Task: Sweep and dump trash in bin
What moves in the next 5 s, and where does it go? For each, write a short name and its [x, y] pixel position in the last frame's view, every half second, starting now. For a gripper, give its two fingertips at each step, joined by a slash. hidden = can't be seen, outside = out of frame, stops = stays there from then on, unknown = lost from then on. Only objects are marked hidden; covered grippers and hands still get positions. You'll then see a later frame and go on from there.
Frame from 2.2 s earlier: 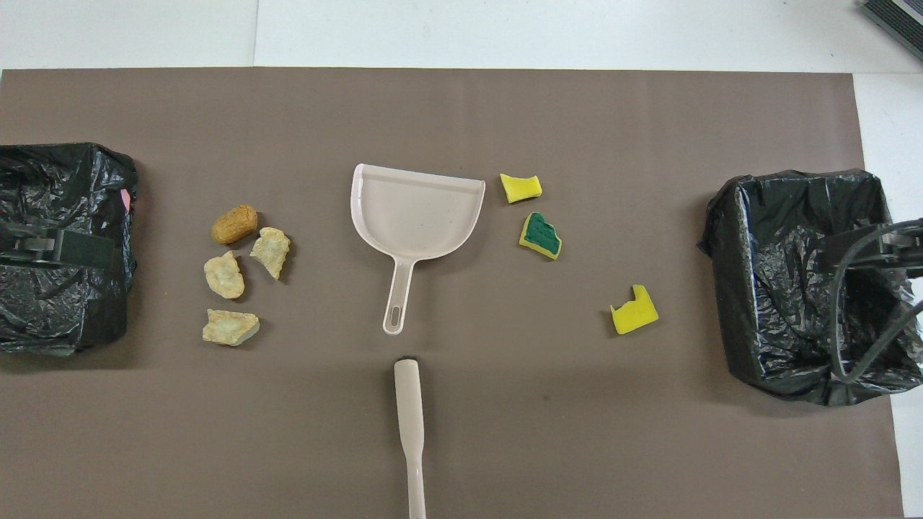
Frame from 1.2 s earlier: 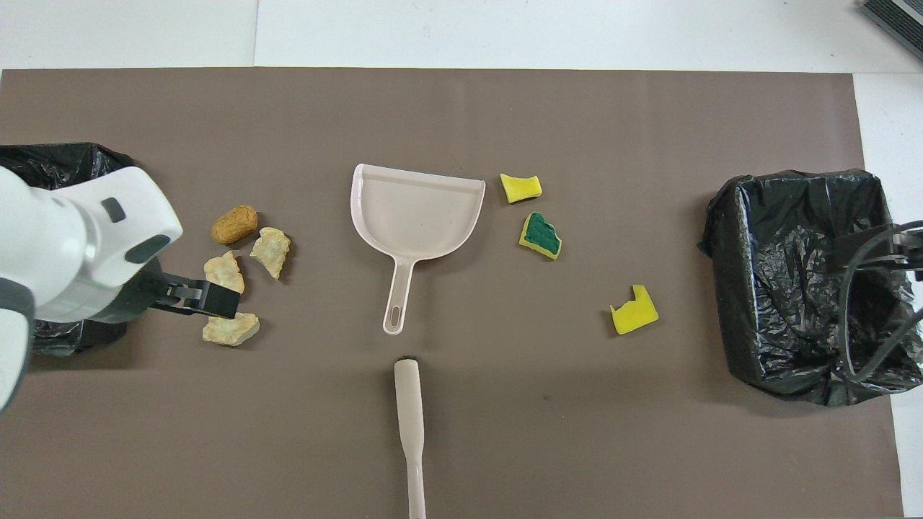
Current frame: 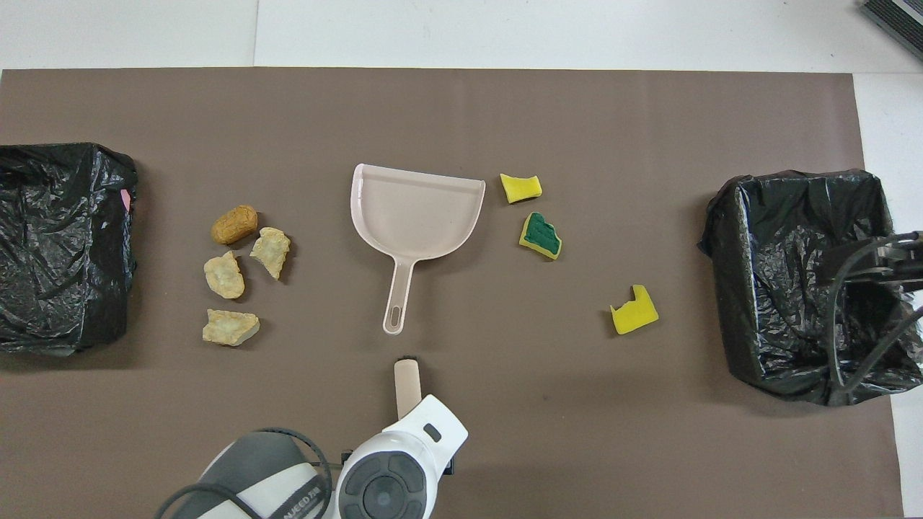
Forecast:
beige hand brush: [411, 440] [411, 440] [411, 440] [407, 442] [374, 435] [304, 398] [231, 339] [158, 229] [178, 204] [190, 233] [167, 259]
brown nugget: [234, 223] [234, 223] [234, 223] [234, 223] [234, 223] [234, 223] [234, 223] [234, 223] [234, 223] [234, 233] [238, 273]
pale dumpling: [224, 274] [224, 274] [224, 274] [224, 274] [224, 274] [224, 274] [224, 274] [224, 274] [224, 274] [223, 279] [224, 313]
pale dumpling: [231, 327] [231, 327] [231, 327] [231, 327] [231, 327] [231, 327] hidden [231, 327] [231, 327] [231, 328] [234, 352]
robot's left gripper: [431, 455]/[372, 456] [445, 476]/[388, 478] [439, 476]/[387, 479] [422, 478]/[407, 478] [389, 466]/[374, 466] [291, 438]/[273, 436] [233, 377]/[216, 374] [146, 260]/[128, 254] [167, 231]/[154, 222] [178, 271]/[167, 261] [163, 297]/[151, 287]
robot's right gripper: [904, 281]/[822, 276] [901, 284]/[820, 279] [898, 287]/[817, 283] [898, 287]/[816, 282] [844, 267]/[764, 266] [694, 263]/[622, 258] [543, 277]/[480, 263] [438, 287]/[382, 274] [424, 290]/[379, 285] [418, 294]/[378, 290] [416, 299]/[389, 297]

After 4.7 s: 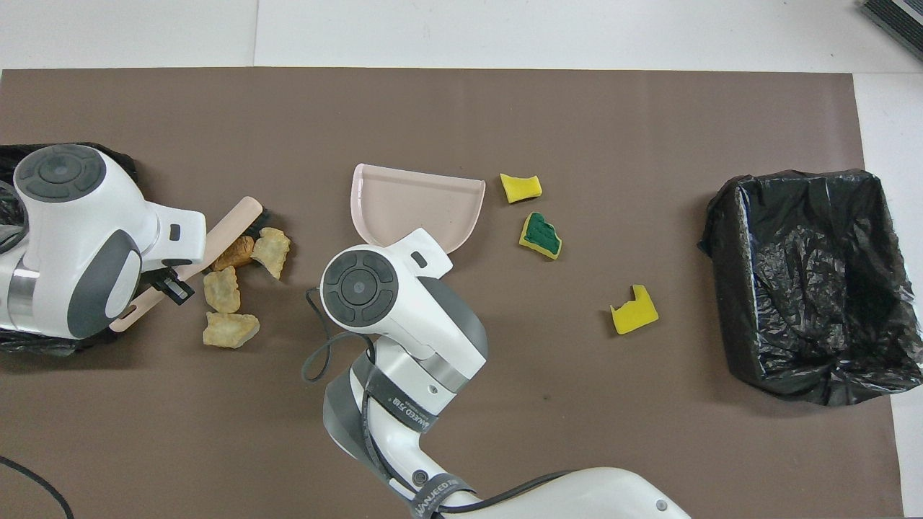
beige dustpan: [415, 228] [415, 228] [403, 218] [401, 213] [419, 241] [436, 279] [440, 303] [431, 314] [417, 317] stops
beige hand brush: [189, 264] [157, 257] [139, 296] [131, 319] [131, 330] [140, 342] [183, 348] [254, 348] [306, 353] [320, 340] [270, 285]
brown nugget: [234, 254] [239, 281] [239, 281] [239, 281] [239, 281] [239, 281] [256, 284] [298, 291] [353, 300] [406, 305] [409, 305]
pale dumpling: [270, 251] [271, 258] [271, 258] [271, 258] [271, 258] [271, 258] [276, 257] [290, 251] [303, 245] stops
pale dumpling: [222, 290] [225, 323] [225, 323] [225, 323] [225, 323] [225, 323] [243, 324] [289, 329] [340, 339] [379, 348] [378, 347]
pale dumpling: [231, 330] [235, 362] [235, 362] [235, 362] [235, 362] [235, 362] [241, 364] [249, 366] hidden hidden [245, 365]
robot's left gripper: [174, 291]/[163, 281] [145, 287]/[130, 280] [130, 327]/[112, 327] [135, 358]/[117, 359] [134, 363]/[116, 364] [146, 373]/[129, 376] [193, 376]/[177, 377] [281, 372]/[266, 372] [340, 384]/[325, 383] [286, 339]/[271, 334] [248, 269]/[234, 264]
robot's right gripper: [416, 295]/[379, 292] [415, 300]/[390, 298] [411, 291]/[393, 291] [455, 293]/[438, 303] [512, 284]/[505, 302] [522, 270]/[524, 288] [518, 276]/[521, 293] [505, 285]/[508, 303] [490, 291]/[492, 308] stops

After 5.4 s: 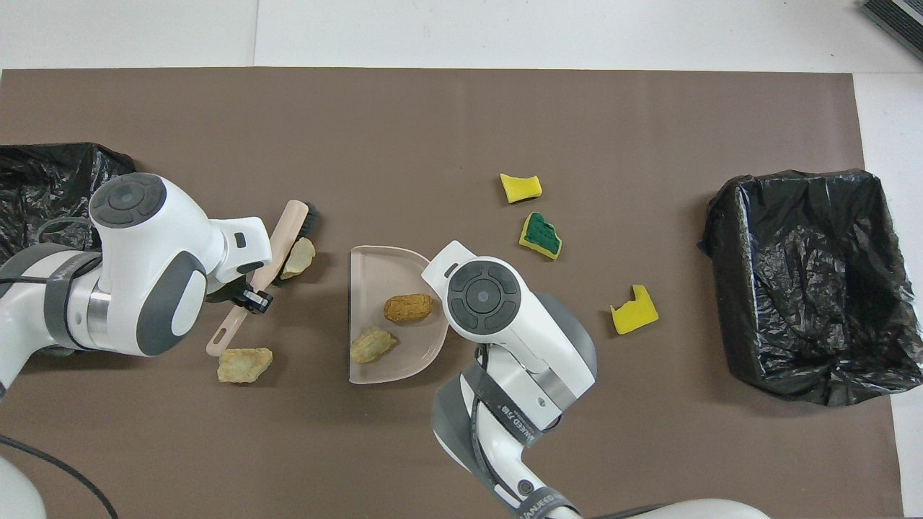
beige dustpan: [410, 314] [408, 314] [408, 314] [408, 314] [400, 323] [391, 340] [393, 343] [390, 336] [417, 318] [484, 289] [580, 261]
beige hand brush: [263, 277] [281, 327] [333, 342] [299, 339] [257, 366] [240, 402] [308, 394] [327, 377] [302, 350] [278, 323] [316, 336]
brown nugget: [408, 307] [407, 308] [407, 308] [407, 308] [399, 316] [390, 329] [398, 340] [408, 347] [437, 331] [504, 307] [601, 279]
pale dumpling: [297, 258] [333, 293] [373, 300] [361, 298] [354, 309] [348, 327] [371, 327] [398, 316] [428, 296] [493, 265] [587, 235]
pale dumpling: [374, 345] [372, 345] [372, 345] [372, 345] [367, 355] [362, 372] [366, 374] [369, 366] [395, 345] [455, 318] [550, 291]
pale dumpling: [245, 365] [245, 365] [245, 365] [245, 365] [245, 365] [275, 356] [336, 335] [367, 318] [391, 298] [450, 268] [541, 239]
robot's left gripper: [255, 306]/[242, 300] [283, 357]/[269, 352] [330, 370]/[316, 367] [263, 368]/[247, 372] [212, 416]/[195, 424] [254, 421]/[238, 429] [333, 419]/[318, 422] [343, 405]/[327, 405] [307, 382]/[291, 383] [278, 350]/[261, 349] [343, 378]/[325, 376]
robot's right gripper: [489, 300]/[490, 318] [488, 302]/[489, 320] [488, 302]/[489, 320] [488, 302]/[489, 320] [479, 300]/[481, 318] [469, 308]/[472, 326] [473, 313]/[476, 331] [469, 308]/[472, 325] [491, 294]/[493, 312] [585, 268]/[586, 288] [727, 223]/[730, 245]

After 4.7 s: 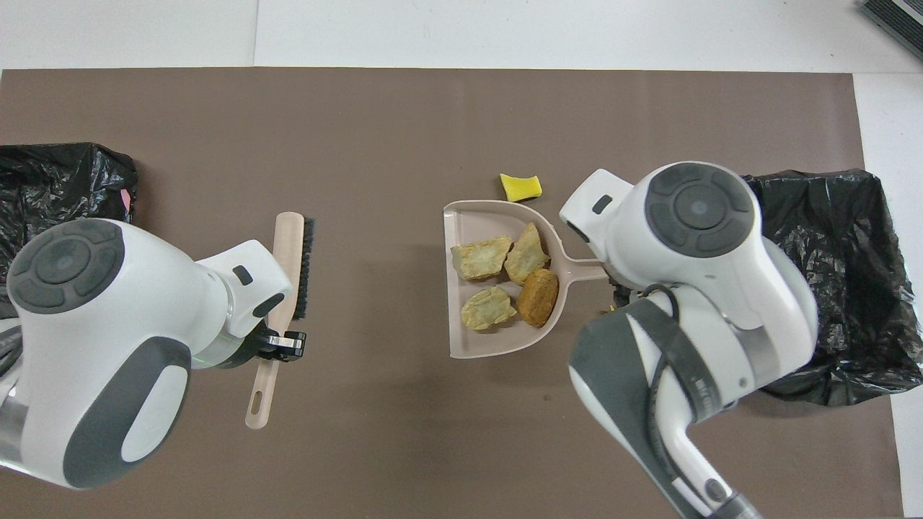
beige dustpan: [516, 278] [630, 247] [780, 239] [876, 249] [891, 273] [907, 283] [842, 255] [703, 224] [635, 211] [543, 201] [452, 192]
beige hand brush: [281, 317] [343, 350] [412, 379] [418, 398] [419, 405] stops
brown nugget: [537, 297] [652, 265] [798, 262] [904, 270] [838, 314] [808, 325] [808, 319] hidden hidden [808, 319] [808, 319]
pale dumpling: [525, 254] [636, 221] [782, 215] [891, 219] [829, 254] [799, 269] hidden hidden hidden [798, 268] [798, 268]
pale dumpling: [487, 308] [600, 277] [744, 270] [849, 281] [792, 298] [767, 308] hidden hidden hidden [767, 310] [767, 310]
pale dumpling: [482, 257] [588, 225] [733, 218] [836, 228] [789, 257] [765, 270] hidden hidden hidden [763, 270] [763, 270]
robot's left gripper: [295, 355]/[277, 353] [391, 386]/[375, 386] [426, 415]/[411, 415] [422, 428]/[407, 427] [435, 424]/[391, 424] [406, 367]/[350, 374] [315, 318]/[259, 323] [188, 301]/[125, 300] [132, 271]/[56, 267] [115, 262]/[34, 257] [110, 264]/[29, 259]
robot's right gripper: [643, 245]/[645, 266] [808, 219]/[810, 240] outside outside outside outside outside [810, 263]/[799, 283] [683, 287]/[664, 299] [563, 282]/[544, 287] [449, 272]/[431, 271]

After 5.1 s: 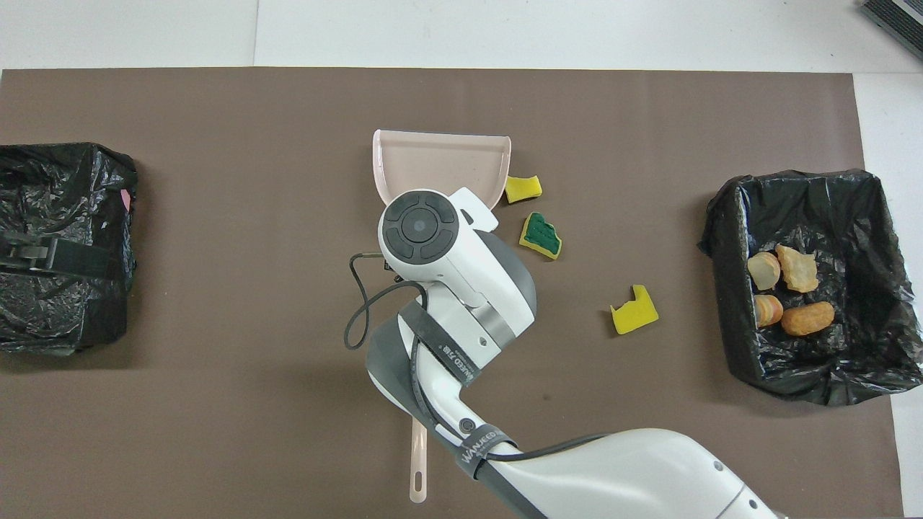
robot's left gripper: [104, 270]/[21, 264] [97, 269]/[12, 263] [97, 266]/[12, 261] [96, 265]/[12, 260] [90, 267]/[4, 262] [88, 266]/[1, 261] [87, 266]/[1, 261] [87, 266]/[1, 262] [87, 266]/[0, 262] [102, 266]/[16, 260] [353, 213]/[286, 212]
robot's right gripper: [442, 267]/[424, 267] [440, 256]/[406, 254] [497, 230]/[436, 233] [630, 197]/[564, 214] [753, 180]/[684, 205] [788, 217]/[719, 235] [817, 222]/[744, 230] [724, 276]/[654, 278] [589, 329]/[524, 327] [504, 387]/[443, 383] [454, 428]/[397, 430]

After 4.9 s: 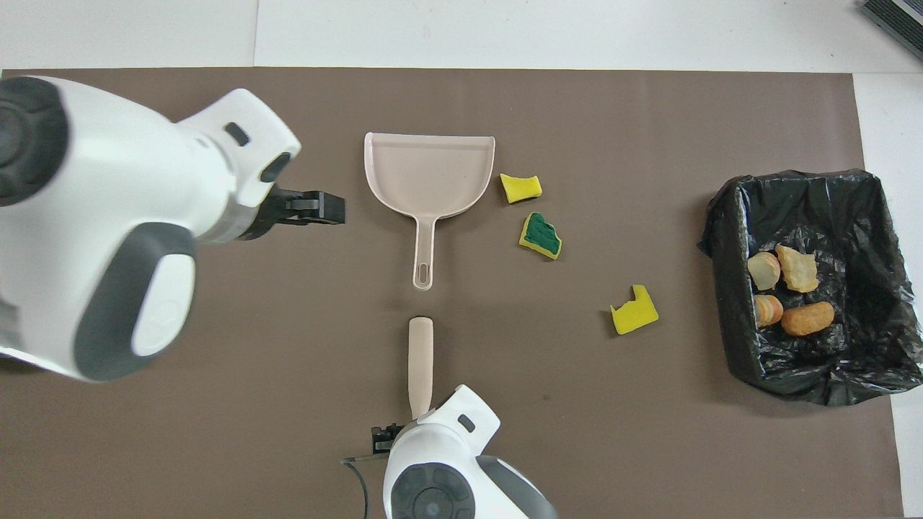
beige dustpan: [428, 192] [428, 192] [428, 192] [428, 192] [428, 192] [428, 192] [414, 189] [365, 214] [332, 264] [353, 274] [382, 275]
beige hand brush: [420, 408] [420, 408] [420, 411] [451, 419] [540, 395] [595, 381] [642, 356] [632, 336] [567, 304] [501, 294] [567, 239]
green and yellow sponge piece: [539, 235] [539, 235] [539, 235] [539, 235] [539, 235] [539, 235] [539, 235] [539, 235] [526, 229] [472, 206] [476, 203]
notched yellow sponge piece: [633, 310] [633, 310] [633, 310] [633, 310] [633, 310] [633, 310] [633, 308] [621, 295] [550, 269] [470, 257] [521, 208]
robot's left gripper: [322, 213]/[251, 212] [431, 229]/[373, 227] [446, 250]/[391, 251] [447, 253]/[395, 254] [444, 250]/[401, 251] [428, 254]/[411, 254] [385, 248]/[369, 242] [281, 266]/[270, 250] [245, 297]/[240, 279] [272, 308]/[267, 291] [304, 314]/[297, 297]
robot's right gripper: [457, 427]/[399, 429] [445, 433]/[399, 435] [429, 436]/[415, 437] [458, 447]/[443, 447] [543, 426]/[527, 422] [623, 398]/[607, 392] [651, 378]/[636, 373] [636, 360]/[621, 357] [568, 324]/[554, 325] [514, 320]/[499, 322] [583, 261]/[569, 267]

